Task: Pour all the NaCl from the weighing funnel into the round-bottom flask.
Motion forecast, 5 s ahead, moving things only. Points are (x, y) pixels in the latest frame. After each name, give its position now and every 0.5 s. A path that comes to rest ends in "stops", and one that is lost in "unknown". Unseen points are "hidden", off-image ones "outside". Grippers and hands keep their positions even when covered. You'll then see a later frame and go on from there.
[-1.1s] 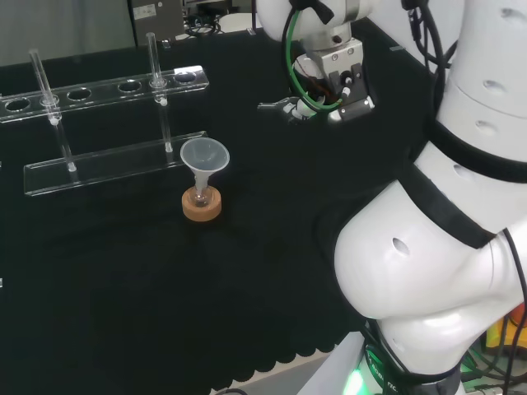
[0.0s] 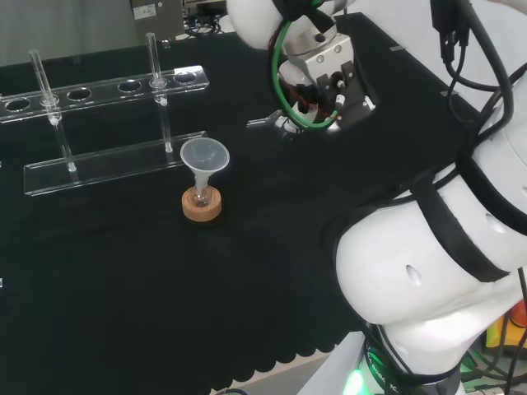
glass weighing funnel: (274, 119) (258, 125) (248, 128) (242, 130) (239, 131) (235, 132) (234, 130) (232, 130) (229, 132) (225, 133) (223, 133)
robot's hand: (305, 130) (288, 134) (279, 136) (272, 139) (270, 135) (267, 132) (268, 127) (261, 125) (259, 123) (256, 121) (252, 117)

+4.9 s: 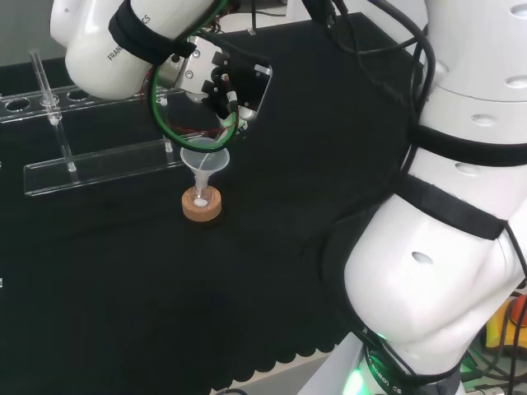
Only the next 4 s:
glass weighing funnel: (224, 133) (221, 133) (220, 133) (218, 134) (216, 134) (213, 132) (214, 131) (215, 125) (218, 112)
robot's hand: (253, 118) (250, 116) (245, 114) (245, 110) (241, 108) (238, 103) (237, 101) (240, 100) (248, 97)

